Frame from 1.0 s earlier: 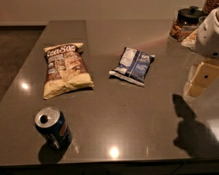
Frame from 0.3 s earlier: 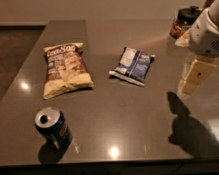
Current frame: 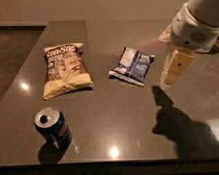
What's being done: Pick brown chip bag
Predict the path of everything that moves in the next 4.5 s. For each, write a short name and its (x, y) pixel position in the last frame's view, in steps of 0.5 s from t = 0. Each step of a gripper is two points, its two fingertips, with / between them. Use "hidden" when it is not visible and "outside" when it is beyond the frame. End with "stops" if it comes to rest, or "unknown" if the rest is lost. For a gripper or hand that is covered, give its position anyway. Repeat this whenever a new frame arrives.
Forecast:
brown chip bag: (66, 70) (66, 70) (66, 70) (66, 70) (66, 70) (66, 70) (66, 70) (67, 66) (67, 63) (70, 60)
robot gripper: (164, 87)/(159, 40) (142, 81)/(140, 37) (113, 77)/(118, 38) (90, 80)/(98, 42) (75, 82)/(84, 46) (65, 84)/(75, 50) (60, 87)/(70, 54) (65, 81)/(72, 60) (69, 76)/(73, 67) (74, 70)/(77, 63)

